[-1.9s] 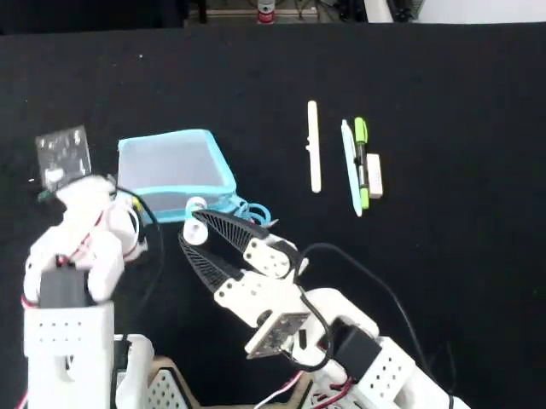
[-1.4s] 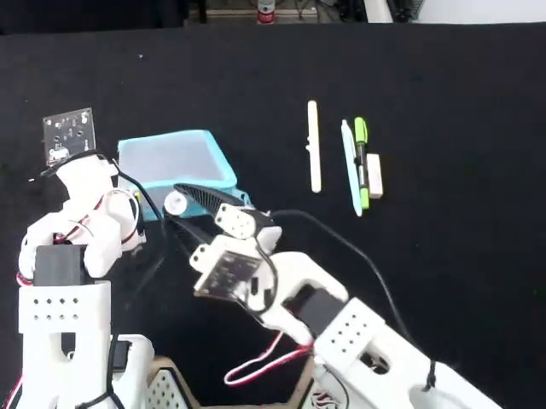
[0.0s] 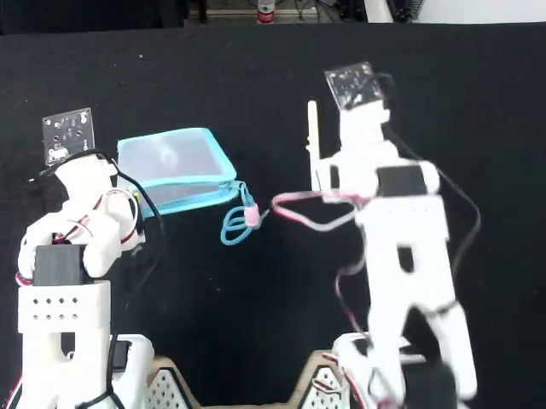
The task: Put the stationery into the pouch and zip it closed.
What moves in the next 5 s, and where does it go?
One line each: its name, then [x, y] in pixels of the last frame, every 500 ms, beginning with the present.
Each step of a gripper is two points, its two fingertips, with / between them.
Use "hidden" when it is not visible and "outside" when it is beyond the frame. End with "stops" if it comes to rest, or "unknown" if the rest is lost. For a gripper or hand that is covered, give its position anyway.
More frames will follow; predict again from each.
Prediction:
cream pen: [314, 147] [314, 147] [314, 147] [310, 170] [316, 199] [330, 231] [330, 228] [329, 227] [329, 227] [342, 228] [311, 221]
right gripper: [325, 162]/[355, 153] [315, 163]/[343, 157] [307, 164]/[328, 160] [305, 175]/[319, 172] [310, 196]/[321, 192] [323, 225]/[334, 221] [311, 204]/[332, 195] [311, 199]/[323, 193] [311, 201]/[322, 196] [324, 193]/[336, 188] [282, 187]/[305, 176]

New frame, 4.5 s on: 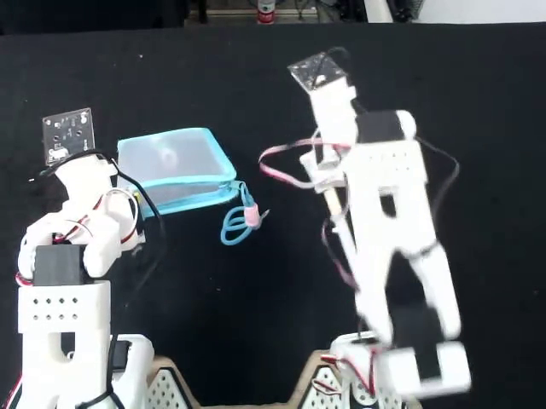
cream pen: [342, 228] [311, 221] [254, 217] [233, 203] [224, 195] [222, 192] [209, 194] [188, 198] [176, 192] [179, 172] [181, 156]
right gripper: [324, 193]/[336, 188] [282, 187]/[305, 176] [246, 198]/[260, 180] [231, 192]/[244, 177] [224, 189]/[238, 176] [224, 189]/[238, 176] [212, 194]/[225, 182] [192, 203]/[203, 190] [205, 199]/[220, 187] [269, 178]/[294, 168] [326, 167]/[361, 158]

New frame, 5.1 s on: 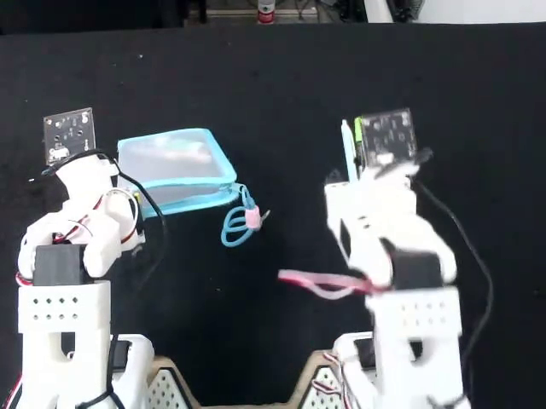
white and pink eraser: hidden hidden [373, 176] [372, 176] [376, 175] [369, 182] [338, 218] [324, 259] [324, 264] [301, 251] [243, 215]
right gripper: [334, 172]/[369, 164] [363, 174]/[395, 172] [369, 166]/[397, 169] [364, 161]/[388, 163] [367, 161]/[384, 163] [361, 169]/[376, 169] [328, 205]/[343, 201] [311, 246]/[326, 240] [311, 251]/[326, 245] [287, 241]/[304, 231] [226, 214]/[245, 196]

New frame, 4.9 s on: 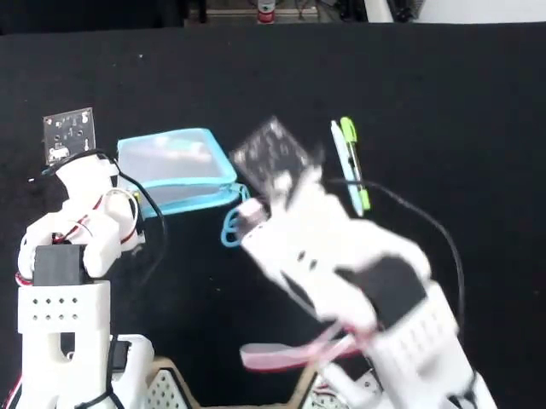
white and pink eraser: [255, 218] [193, 200] [198, 198] [203, 187] [192, 188] [182, 198] [183, 190] [184, 169] [185, 153] stops
right gripper: [238, 216]/[258, 199] [177, 203]/[194, 182] [189, 199]/[206, 181] [193, 188]/[209, 172] [181, 191]/[196, 175] [172, 203]/[185, 186] [182, 200]/[195, 184] [198, 189]/[213, 174] [235, 164]/[254, 153] [334, 135]/[359, 130] [342, 132]/[365, 130]

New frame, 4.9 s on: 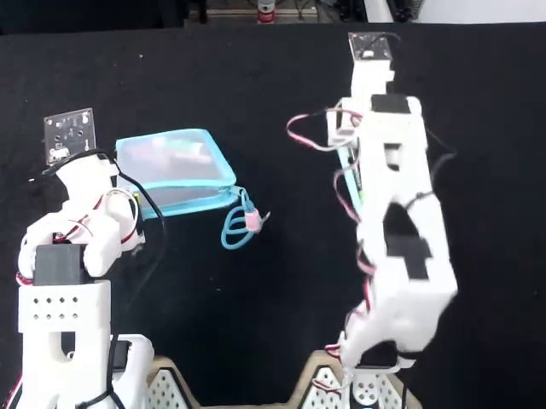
green and black marker: [356, 164] [356, 164] [356, 164] [367, 164] [365, 174] [358, 196] [343, 235] [334, 263] [334, 265] [334, 249] [334, 233]
right gripper: [341, 132]/[364, 130] [346, 133]/[366, 132] [341, 135]/[357, 133] [354, 135]/[367, 135] [352, 144]/[366, 143] [342, 164]/[356, 161] [323, 203]/[336, 199] [312, 236]/[326, 230] [309, 238]/[323, 231] [307, 220]/[321, 212] [305, 202]/[319, 194]

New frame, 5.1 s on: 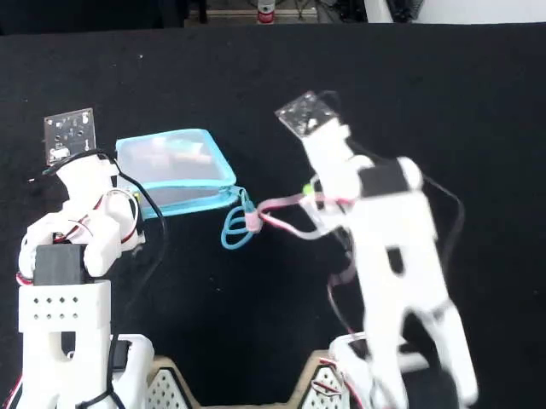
green and black marker: [334, 230] [261, 209] [213, 207] [202, 207] [195, 203] [172, 190] [168, 177] [169, 169] stops
right gripper: [305, 199]/[319, 190] [242, 199]/[262, 182] [201, 207]/[219, 189] [196, 210]/[212, 193] [191, 209]/[206, 193] [171, 234]/[192, 197] [224, 198]/[249, 171] [278, 159]/[304, 146] [304, 141]/[331, 133] [323, 129]/[351, 124] [322, 136]/[341, 131]

